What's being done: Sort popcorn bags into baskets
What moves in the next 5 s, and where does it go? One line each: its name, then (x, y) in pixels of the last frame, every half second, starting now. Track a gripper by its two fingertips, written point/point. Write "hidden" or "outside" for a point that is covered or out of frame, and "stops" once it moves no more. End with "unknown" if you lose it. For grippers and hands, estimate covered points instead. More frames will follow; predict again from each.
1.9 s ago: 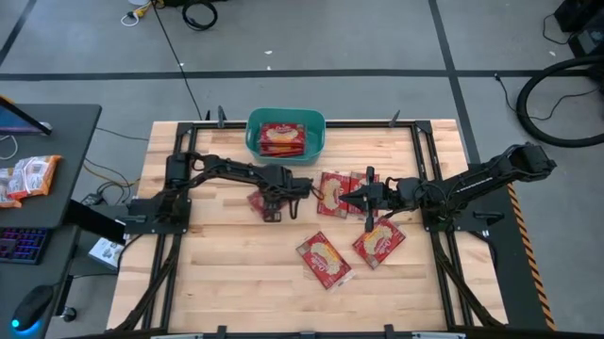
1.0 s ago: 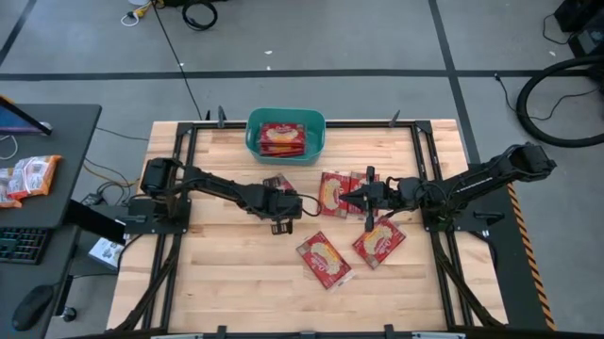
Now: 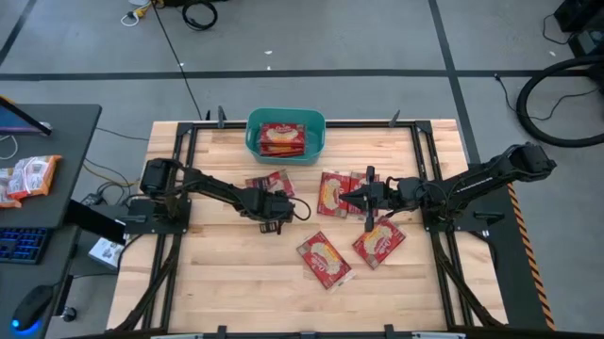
red popcorn bag: (269, 186) (265, 182) (265, 163) (275, 139) (281, 131) stops
red popcorn bag: (333, 195) (333, 195) (333, 195) (333, 195) (333, 195) (333, 195) (333, 195) (329, 196) (306, 199) (273, 205) (246, 210)
robot's left gripper: (270, 202)/(271, 203) (274, 194)/(274, 194) (277, 162)/(277, 162) (279, 127)/(279, 127) (279, 125)/(280, 127) (305, 159)/(306, 167) (324, 183)/(325, 191) (336, 196)/(336, 204) (295, 206)/(295, 213) (264, 209)/(264, 218) (261, 204)/(265, 212)
robot's right gripper: (339, 197)/(339, 197) (339, 198)/(339, 197) (339, 198)/(339, 197) (339, 198)/(339, 197) (339, 198)/(339, 197) (340, 197)/(340, 197) (352, 193)/(352, 192) stops

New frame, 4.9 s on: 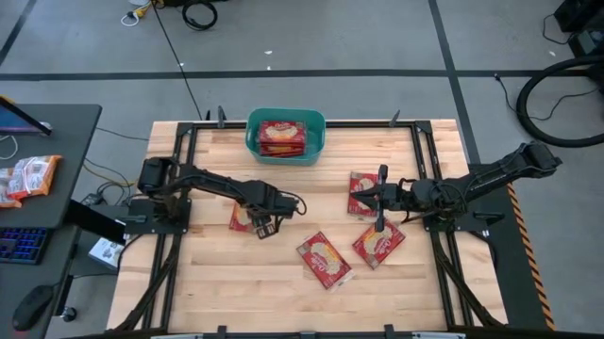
red popcorn bag: (246, 210) (246, 210) (245, 211) (242, 204) (250, 196) (269, 160) (279, 136) (280, 130) stops
red popcorn bag: (325, 260) (325, 260) (325, 260) (325, 260) (325, 260) (325, 260) (325, 260) (325, 260) (325, 260) (325, 260) (307, 238)
robot's left gripper: (258, 209)/(261, 217) (263, 201)/(270, 210) (259, 208)/(266, 217) (256, 213)/(256, 214) (255, 199)/(255, 199) (268, 163)/(268, 163) (283, 141)/(283, 141) (282, 134)/(280, 140) (308, 181)/(306, 188) (319, 247)/(318, 251) (305, 239)/(304, 242)

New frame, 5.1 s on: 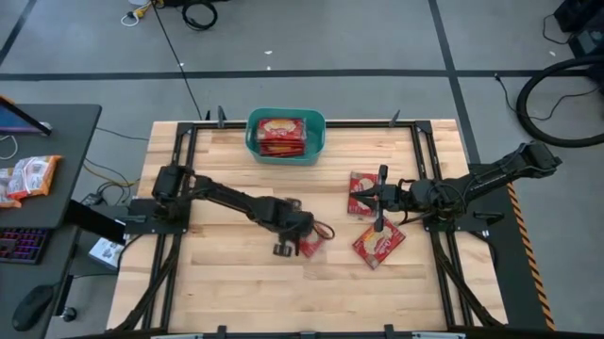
red popcorn bag: (302, 233) (284, 207) (284, 204) (283, 202) (285, 165) (283, 134) (281, 128) stops
red popcorn bag: (363, 194) (363, 194) (363, 194) (363, 194) (363, 194) (363, 194) (363, 194) (363, 194) (363, 194) (343, 212) (331, 222)
robot's left gripper: (296, 230)/(295, 233) (286, 215)/(286, 219) (282, 214)/(281, 226) (281, 216)/(281, 216) (288, 181)/(288, 181) (279, 137)/(279, 138) (279, 127)/(280, 131) (289, 139)/(291, 146) (283, 155)/(284, 163) (287, 170)/(287, 179) (304, 202)/(303, 210)
robot's right gripper: (350, 195)/(350, 195) (350, 195)/(350, 194) (350, 195)/(350, 195) (349, 196)/(350, 195) (349, 196)/(350, 195) (349, 196)/(350, 195) (349, 193)/(349, 193) (354, 177)/(354, 177) (359, 187)/(359, 187) (324, 212)/(324, 211) (349, 207)/(349, 207)

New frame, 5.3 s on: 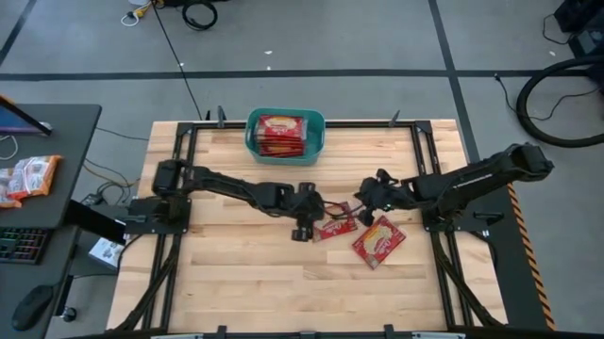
red popcorn bag: (332, 221) (329, 221) (311, 210) (305, 206) (303, 205) (297, 201) (291, 177) (285, 140) (282, 127) stops
robot's left gripper: (319, 211)/(318, 219) (316, 220)/(315, 227) (292, 209)/(292, 216) (310, 210)/(311, 219) (307, 211)/(309, 225) (302, 214)/(302, 215) (297, 185)/(297, 185) (287, 146)/(287, 146) (280, 127)/(280, 129) (290, 139)/(290, 146) (310, 166)/(309, 174)
robot's right gripper: (355, 196)/(355, 196) (359, 190)/(359, 190) (358, 190)/(358, 190) (358, 190)/(358, 190) (356, 191)/(357, 190) (356, 191)/(356, 191) (355, 191)/(356, 191) (355, 191)/(355, 191) (355, 191)/(355, 191) (353, 198)/(354, 198) (347, 219)/(347, 219)

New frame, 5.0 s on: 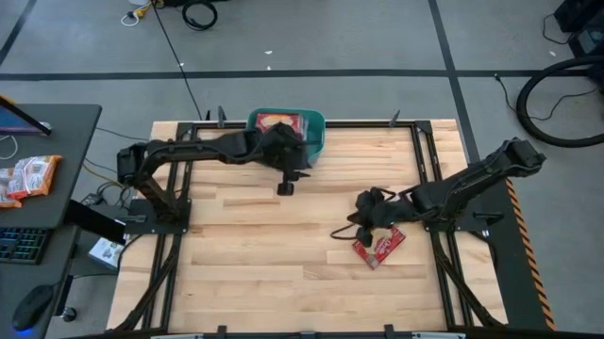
red popcorn bag: (378, 242) (369, 241) (359, 240) (331, 226) (316, 217) (317, 216) (319, 214) (312, 217) (299, 223) (289, 227) (290, 227)
robot's left gripper: (311, 167)/(310, 174) (310, 179)/(309, 186) (295, 179)/(294, 187) (279, 184)/(279, 191) (289, 201)/(289, 208) (307, 224)/(305, 231) (313, 223)/(311, 227) (308, 210)/(308, 211) (296, 180)/(296, 180) (286, 217)/(284, 223) (286, 233)/(281, 242)
robot's right gripper: (349, 220)/(349, 219) (374, 244)/(374, 244) (365, 246)/(365, 246) (317, 219)/(317, 219) (340, 219)/(341, 219) (351, 213)/(351, 213) (350, 215)/(350, 215) (351, 214)/(351, 214) (351, 210)/(351, 210) (350, 210)/(351, 209) (343, 202)/(343, 201)

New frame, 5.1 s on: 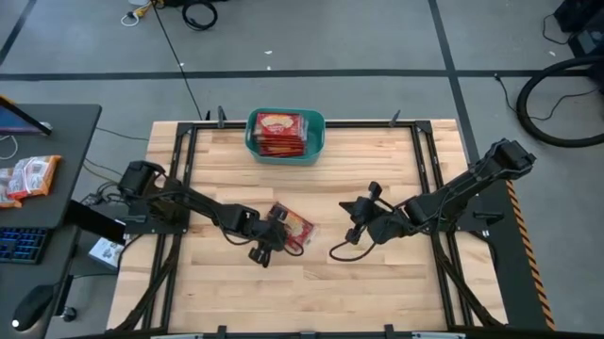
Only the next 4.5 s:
red popcorn bag: (291, 227) (291, 226) (290, 209) (289, 192) (286, 158) (280, 125) (279, 118) stops
robot's left gripper: (286, 233)/(281, 242) (285, 231)/(281, 240) (283, 234)/(282, 235) (283, 205)/(283, 205) (279, 151)/(279, 151) (277, 128)/(277, 129) (282, 124)/(282, 131) (289, 137)/(290, 143) (285, 142)/(285, 145) (270, 150)/(270, 151)
robot's right gripper: (340, 204)/(341, 204) (338, 209)/(338, 209) (337, 211)/(337, 210) (336, 210)/(337, 209) (336, 210)/(336, 209) (336, 210)/(336, 209) (336, 210)/(336, 209) (345, 206)/(346, 206) (360, 197)/(360, 197) (370, 190)/(370, 189)

